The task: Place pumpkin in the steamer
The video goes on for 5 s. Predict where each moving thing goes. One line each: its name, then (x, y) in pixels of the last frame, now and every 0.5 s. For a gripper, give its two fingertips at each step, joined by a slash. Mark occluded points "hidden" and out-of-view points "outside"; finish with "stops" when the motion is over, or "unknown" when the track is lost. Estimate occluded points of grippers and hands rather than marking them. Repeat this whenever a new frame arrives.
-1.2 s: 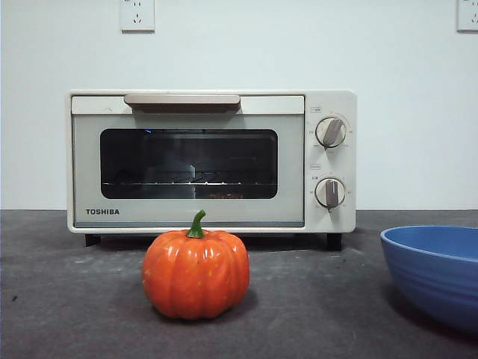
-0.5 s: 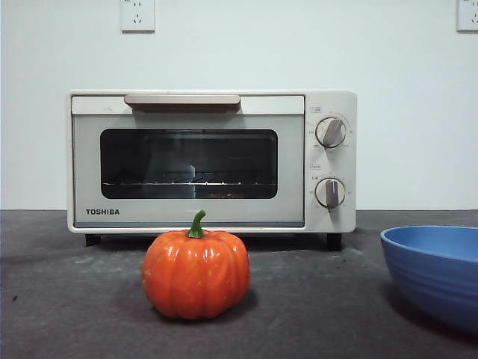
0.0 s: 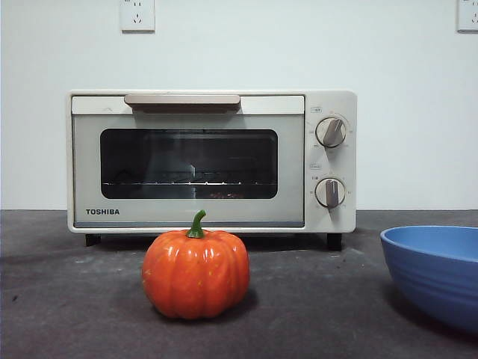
orange toy pumpkin: (196, 272) (196, 272) (196, 272) (196, 272) (196, 272) (196, 272) (198, 272) (210, 194) (319, 151) (442, 179) (457, 258)
black robot gripper: outside outside (426, 0)/(444, 43) (297, 21)/(338, 71) (183, 134)/(245, 162) (154, 225)/(227, 224) (151, 261)/(228, 244) (165, 187)/(240, 179) (277, 142)/(351, 136) (400, 164)/(473, 154) (412, 224)/(477, 217)

